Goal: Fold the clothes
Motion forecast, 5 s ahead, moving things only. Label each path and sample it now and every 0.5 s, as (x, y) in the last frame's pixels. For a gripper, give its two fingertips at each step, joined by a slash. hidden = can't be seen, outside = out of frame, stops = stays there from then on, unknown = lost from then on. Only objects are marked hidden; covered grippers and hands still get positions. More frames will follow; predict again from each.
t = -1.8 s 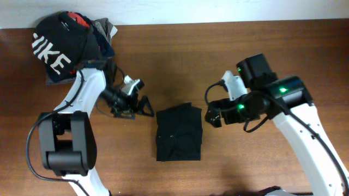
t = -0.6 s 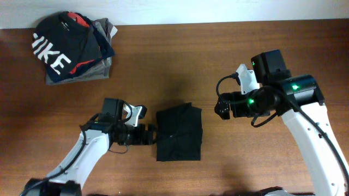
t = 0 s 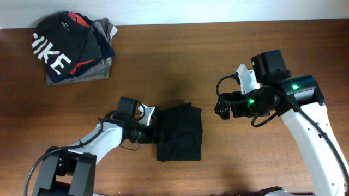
folded black garment: (179, 133) (181, 133) (181, 132) (164, 83) (120, 45) (85, 33) (64, 37) (56, 42) stops
robot's left gripper: (157, 137)/(173, 136) (165, 133)/(175, 132) (169, 131)/(170, 131) (159, 84)/(162, 84) (114, 43)/(118, 43) (61, 31)/(65, 30) (51, 46)/(56, 43) (21, 56)/(43, 43) (23, 37)/(23, 37) (45, 19)/(45, 19) (53, 24)/(53, 24)
robot's right gripper: (216, 110)/(242, 108) (216, 110)/(243, 109) (217, 112)/(243, 111) (220, 115)/(246, 114) (220, 116)/(247, 115) (221, 119)/(248, 118) (223, 123)/(251, 122) stops

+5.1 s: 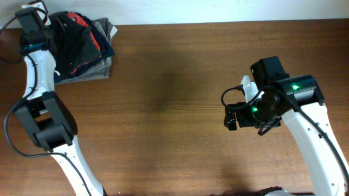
robot's left gripper: (54, 22)/(54, 22) (72, 24)/(72, 24) outside (45, 23)/(45, 23) (39, 29)/(60, 22) outside (53, 73)/(94, 80) (76, 180)/outside outside (91, 183)/outside (85, 182)/outside
robot's right gripper: (226, 124)/(254, 122) (226, 124)/(254, 123) (226, 124)/(254, 123) (226, 125)/(254, 123) (226, 124)/(254, 123) (224, 123)/(252, 122) (241, 144)/(271, 138) (253, 164)/(283, 155) (271, 186)/(301, 180) (285, 184)/(318, 185) (291, 181)/(325, 184)

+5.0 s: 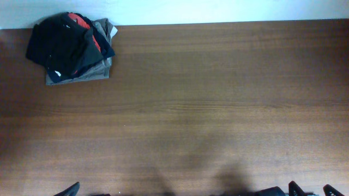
robot's left gripper: (85, 182)/outside (85, 182)/outside (85, 182)/outside (85, 182)/outside (84, 182)/outside (84, 182)/outside (84, 182)/outside (84, 182)/outside (85, 182)/outside (91, 140)/(127, 154) (99, 123)/(130, 132)
robot's right gripper: (291, 181)/(325, 184) (291, 181)/(325, 184) (298, 168)/(333, 174) (261, 122)/(294, 120) (247, 120)/(276, 116) (244, 120)/(271, 117) stops

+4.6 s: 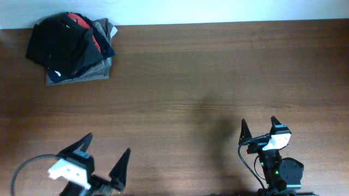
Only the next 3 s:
robot's left gripper: (95, 133)/(129, 148) (96, 123)/(126, 128) (93, 122)/(120, 121) (92, 124)/(120, 124) stops

